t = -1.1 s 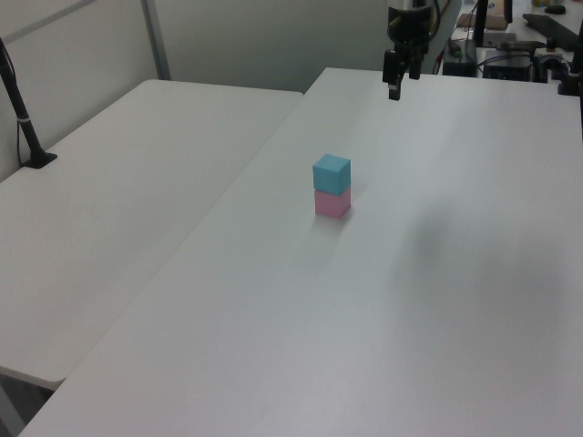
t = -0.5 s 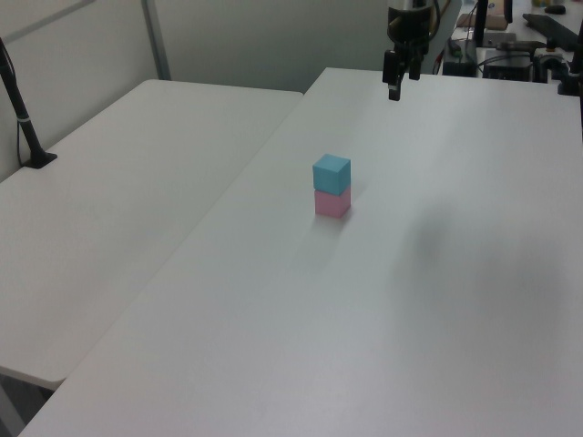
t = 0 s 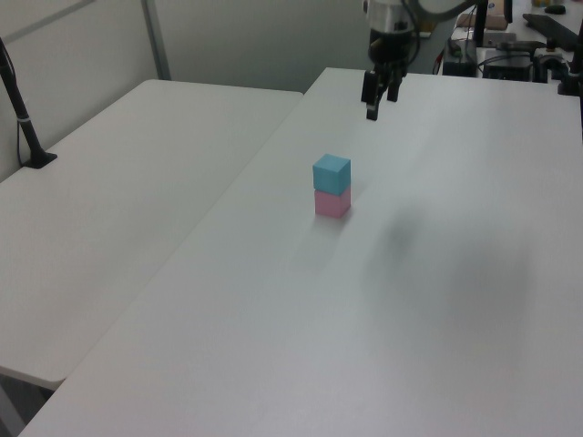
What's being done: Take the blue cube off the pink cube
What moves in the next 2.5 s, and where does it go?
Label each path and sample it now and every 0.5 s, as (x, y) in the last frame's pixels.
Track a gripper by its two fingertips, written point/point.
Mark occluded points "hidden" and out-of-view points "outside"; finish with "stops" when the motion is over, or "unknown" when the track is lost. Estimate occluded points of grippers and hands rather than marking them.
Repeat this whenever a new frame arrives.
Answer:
blue cube: (332, 174) (332, 174) (332, 172) (335, 154) (354, 149) (355, 154)
gripper: (390, 103)/(371, 120) (354, 154)/(333, 171) (342, 167)/(325, 182) (342, 150)/(329, 160) (364, 144)/(351, 156) (359, 127)/(341, 145)

